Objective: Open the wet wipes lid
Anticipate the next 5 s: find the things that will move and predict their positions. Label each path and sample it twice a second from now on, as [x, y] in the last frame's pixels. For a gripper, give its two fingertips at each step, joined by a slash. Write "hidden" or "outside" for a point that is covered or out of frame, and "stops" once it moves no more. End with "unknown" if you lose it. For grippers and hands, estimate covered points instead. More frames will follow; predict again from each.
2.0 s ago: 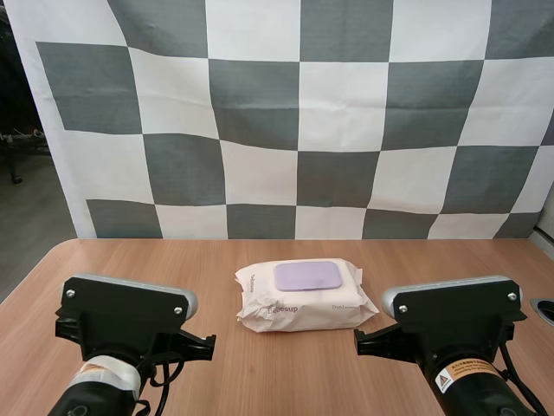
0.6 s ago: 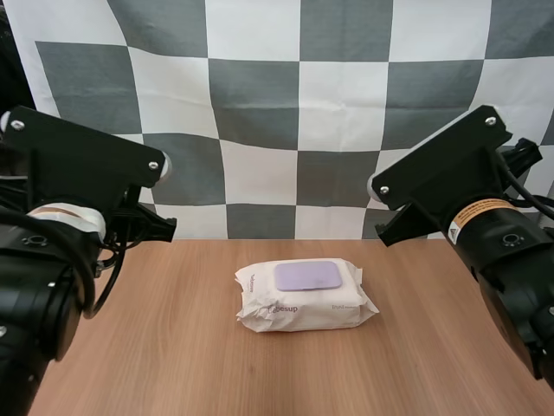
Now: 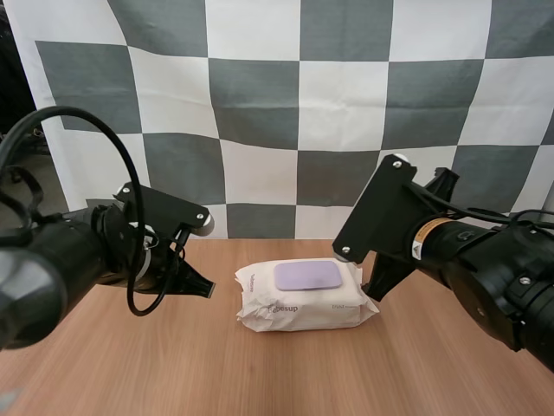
robot's left gripper: [172, 272]/[172, 272] [210, 305]/[228, 311] [256, 278]/[272, 284] [246, 296]/[266, 312] [247, 304]/[267, 319] [251, 306]/[270, 320] [262, 314]/[263, 315] [261, 316]/[262, 316] stops
robot's right gripper: [384, 222]/[384, 222] [361, 248]/[365, 242] [341, 265]/[355, 240] [321, 264]/[334, 238] [321, 263]/[334, 238] [317, 285]/[325, 260] [315, 290]/[322, 264] [314, 289]/[319, 258] [308, 280]/[310, 266] [304, 267]/[305, 266] [287, 222]/[287, 222]

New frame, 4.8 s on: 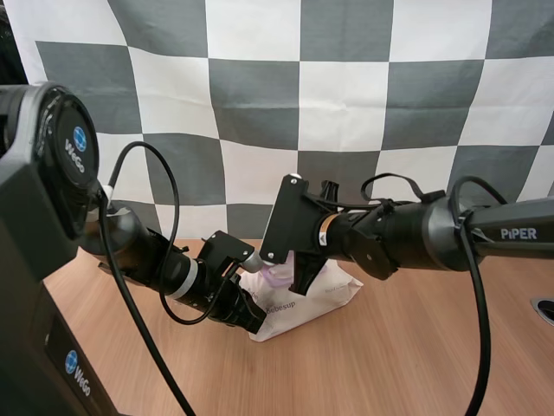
robot's left gripper: [262, 320]/[263, 320] [260, 319]/[260, 319] [262, 318]/[263, 318] [267, 320]/[267, 320] [269, 321]/[269, 321] [269, 320]/[269, 320] [266, 318]/[266, 319] [264, 320]/[264, 320] [228, 265]/[245, 278] [200, 235]/[200, 235] [151, 223]/[152, 223]
robot's right gripper: [293, 236]/[293, 236] [288, 223]/[288, 223] [328, 247]/[328, 247] [329, 291]/[329, 291] [314, 272]/[314, 272] [306, 249]/[306, 249] [295, 236]/[295, 236] [289, 244]/[289, 244] [298, 230]/[306, 217] [336, 186]/[336, 186] [350, 173]/[350, 173]

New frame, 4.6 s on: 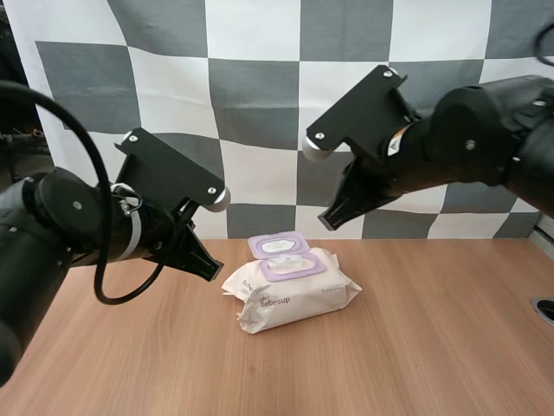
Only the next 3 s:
robot's left gripper: [190, 231]/[191, 231] [136, 222]/[136, 222] [108, 251]/[109, 252] [140, 282]/[140, 282] [155, 299]/[155, 299] [172, 297]/[172, 297] [171, 294]/[171, 294]
robot's right gripper: [346, 183]/[346, 183] [358, 160]/[358, 160] [416, 203]/[416, 203] [385, 287]/[385, 287] [393, 298]/[393, 298] [402, 297]/[402, 297] [406, 296]/[406, 296]

